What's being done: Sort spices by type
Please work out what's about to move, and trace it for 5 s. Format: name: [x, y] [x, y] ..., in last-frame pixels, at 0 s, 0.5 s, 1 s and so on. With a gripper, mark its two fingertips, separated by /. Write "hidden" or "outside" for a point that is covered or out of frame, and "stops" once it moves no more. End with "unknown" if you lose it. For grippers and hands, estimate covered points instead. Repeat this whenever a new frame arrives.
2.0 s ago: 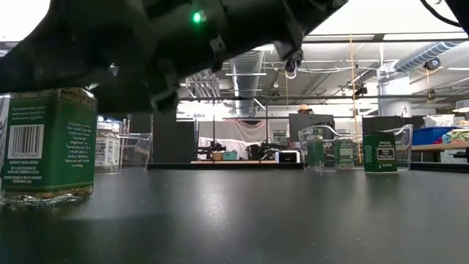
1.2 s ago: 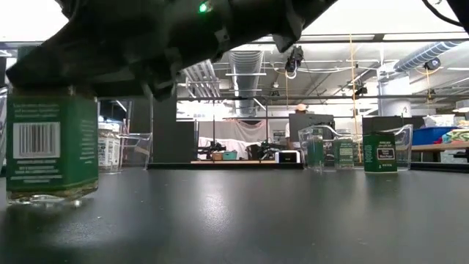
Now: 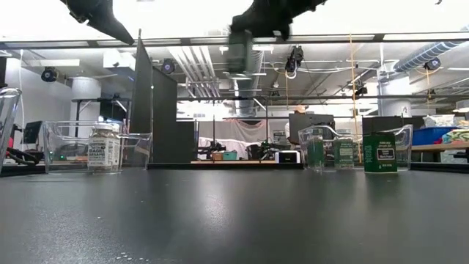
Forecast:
green-labelled glass spice jar: [240, 52] [309, 76] [340, 109] [347, 119] [354, 120] [364, 135] [370, 141] [374, 147] stops
left gripper: [134, 43]/[131, 44] [135, 41]/[133, 43] [133, 32]/[130, 33] stops
right gripper: [231, 31]/[248, 32] [300, 59]/[316, 59] [329, 94]/[346, 94] [336, 103]/[353, 103] [344, 105]/[363, 105] [352, 121]/[372, 119] [353, 122]/[377, 121] [356, 122]/[381, 122] [365, 116]/[378, 116] [372, 115]/[375, 115] [371, 125]/[374, 125]

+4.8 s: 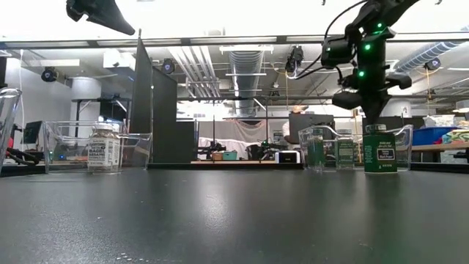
green black pepper tin: [380, 153] [380, 153] [380, 153] [380, 153] [380, 153] [380, 153] [380, 153] [380, 153] [380, 153] [380, 150] [381, 141]
left gripper: [135, 32]/[132, 34] [135, 32]/[132, 34] [135, 32]/[132, 34] [135, 32]/[132, 34] [136, 33]/[133, 34] [144, 38]/[141, 40] [152, 50]/[149, 52] [150, 21]/[147, 22] [140, 18]/[137, 19] [136, 25]/[132, 26] [139, 31]/[136, 33]
right gripper: [370, 125]/[374, 125] [371, 125]/[375, 125] [372, 121]/[375, 121] [374, 128]/[378, 128] [355, 111]/[358, 111] [318, 89]/[322, 91] [372, 102]/[376, 103] [394, 115]/[402, 117] [375, 121]/[386, 121] [371, 132]/[381, 131] [374, 129]/[381, 131]

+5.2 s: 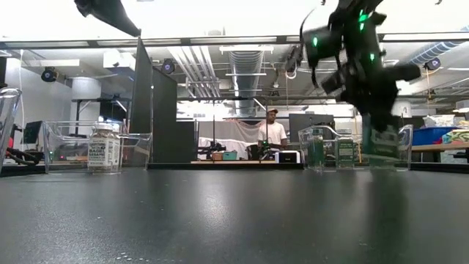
green black pepper tin: [381, 137] [314, 115] [246, 94] [203, 76] [193, 62] [186, 52] [182, 31] [180, 16] hidden hidden hidden
left gripper: [141, 34]/[137, 36] [148, 33]/[144, 36] [155, 31]/[151, 36] [161, 34]/[156, 40] [166, 44]/[159, 51] [173, 57]/[165, 61] [174, 43]/[166, 47] [174, 32]/[166, 35] outside outside outside
right gripper: [376, 128]/[382, 131] [314, 107]/[319, 108] [252, 87]/[257, 86] [213, 69]/[217, 67] [206, 54]/[209, 51] [196, 45]/[198, 42] outside outside [383, 7]/[388, 4] [378, 4]/[382, 2] outside

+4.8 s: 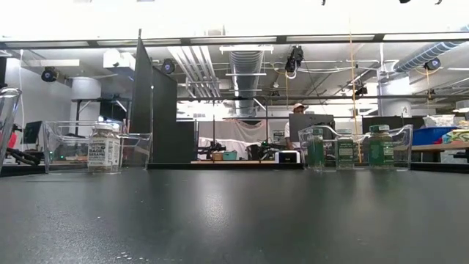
green black pepper tin: hidden hidden hidden [235, 15] [232, 17] [232, 17] [199, 9] hidden hidden hidden hidden
right gripper: outside outside outside [247, 20]/[250, 18] [245, 22]/[249, 19] [245, 23]/[250, 18] [246, 17]/[251, 10] [252, 20]/[259, 1] [250, 18]/[253, 23] [248, 9]/[251, 13] [248, 9]/[251, 13]

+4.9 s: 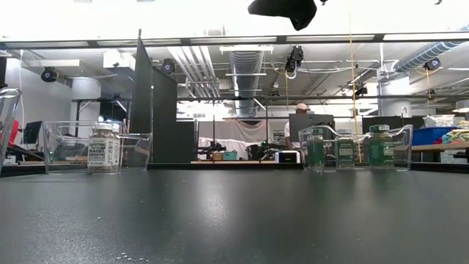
left gripper: outside outside outside outside outside [25, 5]/[20, 9] [92, 1]/[88, 3] outside outside [102, 1]/[99, 3] [103, 4]/[99, 8]
right gripper: [248, 9]/[251, 13] [248, 10]/[251, 14] [248, 11]/[251, 15] [248, 11]/[251, 15] [265, 22]/[267, 14] [313, 37]/[313, 16] [409, 40]/[408, 29] outside outside outside outside

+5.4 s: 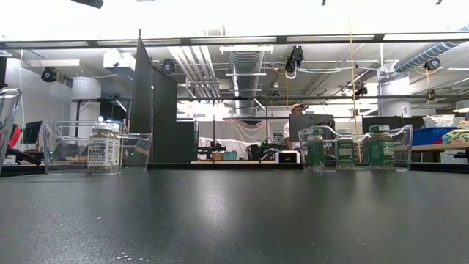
white-labelled bagel seasoning jar: hidden hidden hidden hidden hidden hidden hidden hidden [240, 41] [207, 70] [202, 99]
left gripper: [103, 4]/[99, 8] [103, 4]/[99, 8] [103, 4]/[99, 8] [103, 4]/[99, 8] [103, 3]/[99, 7] [103, 3]/[99, 7] [101, 2]/[97, 7] [96, 2]/[91, 7] [92, 2]/[86, 8] [121, 2]/[117, 8] [162, 39]/[157, 46]
right gripper: outside outside outside outside outside outside outside outside [261, 31]/[256, 26] [229, 62]/[225, 59] [221, 93]/[217, 92]

